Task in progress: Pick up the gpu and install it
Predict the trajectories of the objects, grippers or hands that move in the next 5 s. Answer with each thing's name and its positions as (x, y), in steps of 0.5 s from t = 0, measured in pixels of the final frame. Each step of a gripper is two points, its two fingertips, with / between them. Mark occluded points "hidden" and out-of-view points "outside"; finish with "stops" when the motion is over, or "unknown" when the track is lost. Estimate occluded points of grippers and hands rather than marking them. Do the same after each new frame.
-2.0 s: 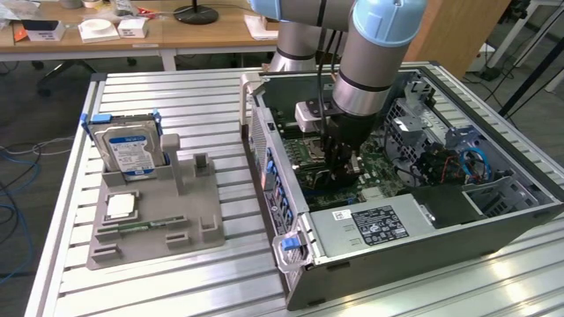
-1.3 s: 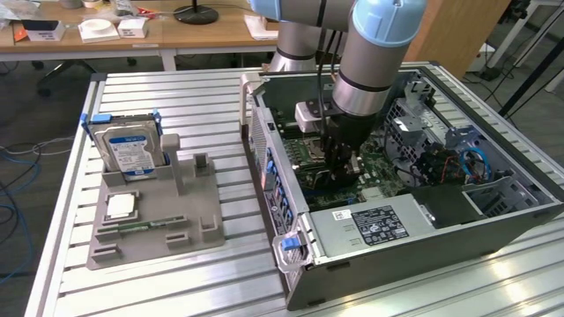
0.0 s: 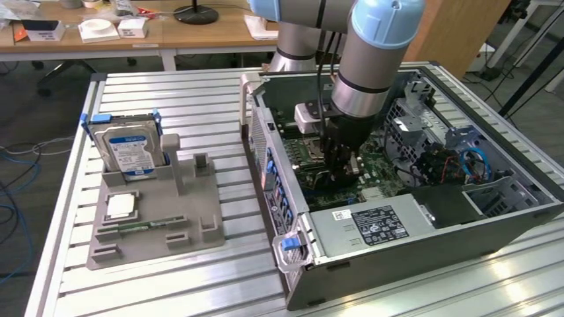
gripper: (326, 178)/(329, 185) (326, 178)/(329, 185) (325, 177)/(329, 187) (324, 170)/(332, 188) (326, 161)/(336, 181) (327, 163)/(335, 179) (329, 167)/(333, 176) (330, 171)/(331, 172) stops

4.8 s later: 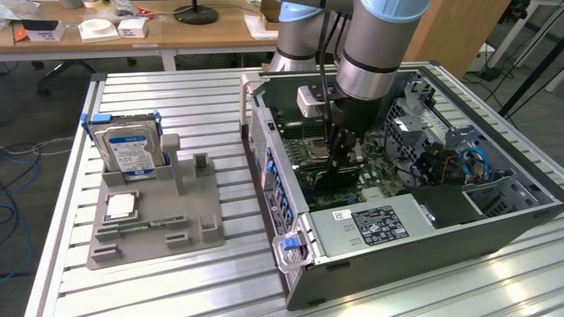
gripper: (331, 171)/(331, 171) (330, 171)/(330, 171) (323, 169)/(323, 169) (316, 166)/(316, 166) (308, 164)/(308, 164) (297, 161)/(297, 161) (293, 163)/(293, 163) (292, 165)/(292, 166) (291, 166)/(291, 166) (290, 169)/(290, 169) (290, 171)/(290, 171)

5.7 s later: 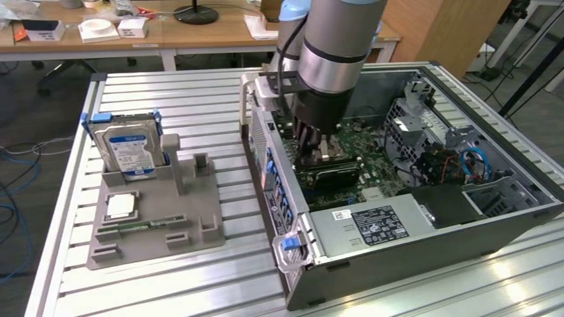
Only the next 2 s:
gripper: (300, 169)/(300, 169) (311, 167)/(311, 167) (320, 165)/(320, 165) stops

